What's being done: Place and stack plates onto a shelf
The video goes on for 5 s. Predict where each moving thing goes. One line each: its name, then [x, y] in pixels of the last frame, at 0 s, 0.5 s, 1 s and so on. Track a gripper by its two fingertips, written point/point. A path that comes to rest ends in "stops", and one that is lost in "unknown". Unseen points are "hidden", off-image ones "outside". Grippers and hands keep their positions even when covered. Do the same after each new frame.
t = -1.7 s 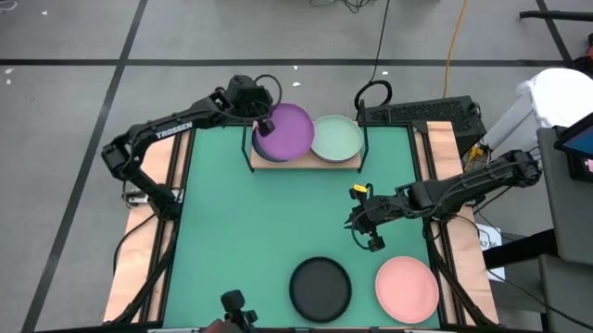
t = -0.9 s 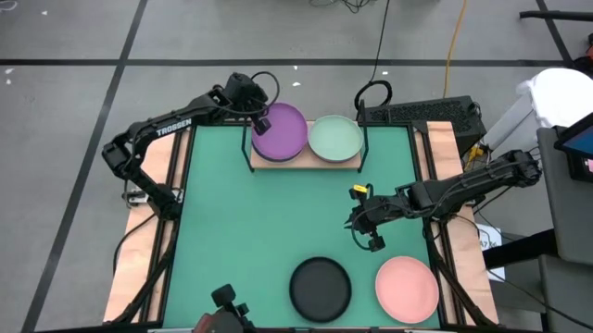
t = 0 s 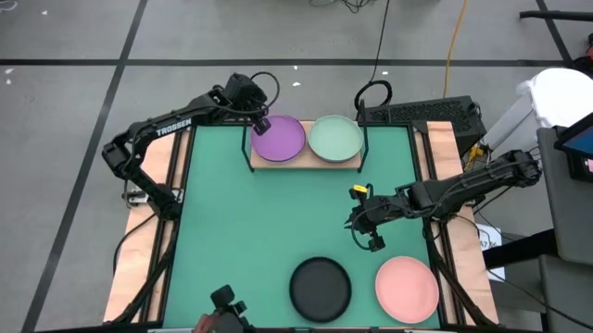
robot's left gripper: [262, 106]/[265, 111] [267, 126]/[269, 131] [272, 148]/[272, 150] [263, 152]/[263, 152] [261, 153]/[261, 153] [261, 153]/[261, 153] [262, 153]/[262, 153] stops

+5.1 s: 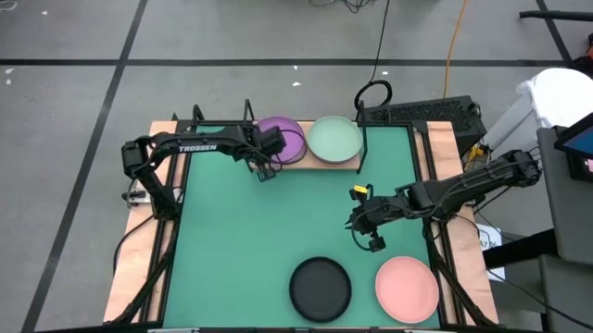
robot's left gripper: [265, 155]/[265, 155] [265, 155]/[265, 155] [264, 156]/[264, 156] [261, 158]/[261, 158] [264, 158]/[264, 158] [264, 158]/[264, 158] [264, 158]/[264, 158] [276, 188]/[276, 188] [281, 231]/[281, 231] [279, 246]/[279, 246] [279, 247]/[279, 247]
robot's right gripper: [345, 226]/[344, 224] [344, 226]/[344, 224] [344, 226]/[344, 224] [344, 226]/[344, 224] [344, 226]/[344, 224] [344, 226]/[344, 224] [345, 226]/[344, 224] [346, 231]/[346, 229] [361, 266]/[360, 264] [360, 295]/[358, 289] [358, 305]/[351, 296]

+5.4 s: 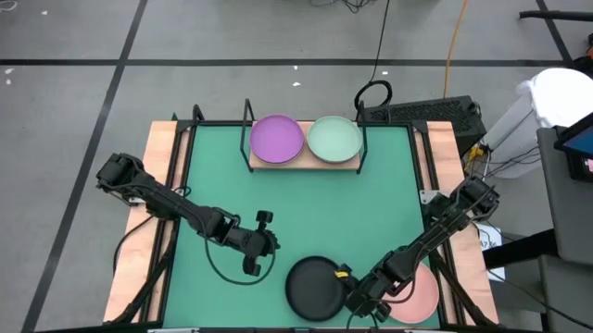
black plate: [316, 289] [316, 283] [317, 278] [318, 264] [314, 233] [315, 202] [317, 171] [319, 141] [323, 136] [328, 137] [333, 138]
robot's right gripper: [351, 306]/[345, 299] [347, 298]/[340, 293] [342, 293]/[342, 293] [341, 285]/[341, 285] [336, 257]/[336, 257] [325, 210]/[325, 210] [319, 178]/[319, 178] [325, 161]/[325, 161] [331, 158]/[331, 158] stops

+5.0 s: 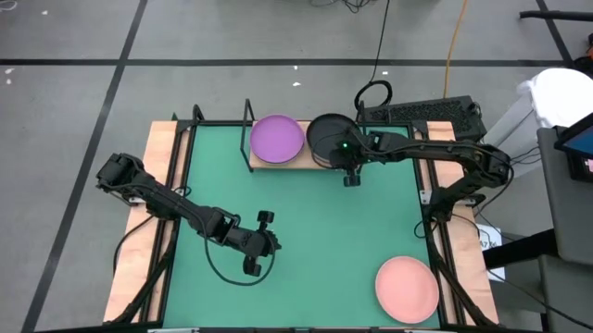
pink plate: [407, 290] [407, 290] [407, 290] [407, 290] [407, 290] [407, 290] [407, 290] [407, 290] [407, 290] [401, 293] [386, 287]
robot's left gripper: [280, 247]/[280, 247] [280, 247]/[280, 247] [281, 247]/[281, 247] [282, 248]/[282, 248] [282, 248]/[282, 248] [283, 248]/[283, 248] [283, 248]/[283, 248] [284, 249]/[284, 249] [285, 249]/[285, 249] [286, 249]/[286, 249] [292, 249]/[292, 252]
robot's right gripper: [335, 160]/[335, 160] [336, 162]/[336, 162] [336, 159]/[336, 159] [336, 162]/[336, 157] [340, 175]/[340, 164] [357, 222]/[356, 211] [379, 260]/[377, 250] [397, 289]/[396, 280] [395, 264]/[394, 254] [397, 261]/[397, 258] [385, 255]/[385, 255]

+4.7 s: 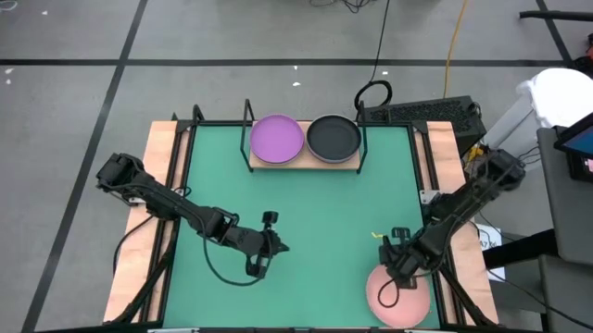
pink plate: [398, 294] [378, 283] [363, 270] [356, 262] [354, 257] [354, 257] [355, 257] [356, 257] [356, 257] [355, 257] [344, 247]
robot's left gripper: [288, 249]/[288, 249] [298, 248]/[297, 255] [308, 250]/[301, 264] [320, 257]/[314, 269] [331, 259]/[323, 267] [326, 261]/[321, 264] [324, 262]/[323, 263] [329, 261]/[323, 264] [328, 262]/[325, 263] [326, 264]/[325, 264] [318, 262]/[317, 262]
robot's right gripper: [393, 260]/[393, 260] [384, 254]/[384, 254] [368, 241]/[368, 241] [361, 233]/[361, 233] [359, 229]/[359, 228] [360, 229]/[360, 229] [360, 229]/[360, 229] [361, 231]/[361, 231] [360, 231]/[361, 230] [355, 231]/[355, 228] [351, 213]/[353, 205]

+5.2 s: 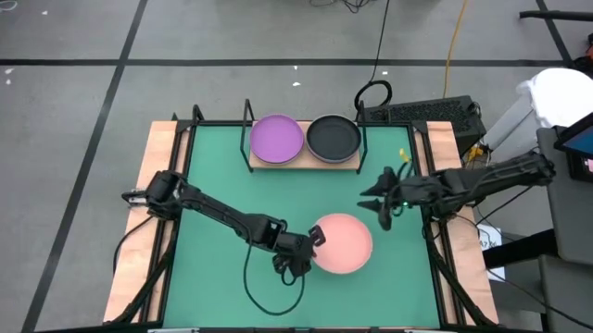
pink plate: [340, 243] [327, 219] [315, 186] [305, 162] [295, 152] [285, 141] [279, 141] [277, 140] stops
robot's left gripper: [314, 256]/[314, 256] [305, 237]/[305, 238] [299, 208]/[299, 209] [295, 182]/[295, 182] [291, 170]/[291, 171] [283, 160]/[283, 161] [276, 163]/[276, 163] [275, 158]/[275, 159] [274, 156]/[275, 161] [277, 150]/[278, 159] [286, 168]/[286, 168]
robot's right gripper: [358, 203]/[359, 195] [363, 207]/[364, 198] [369, 211]/[369, 206] [370, 216]/[370, 214] [369, 218]/[369, 218] stops

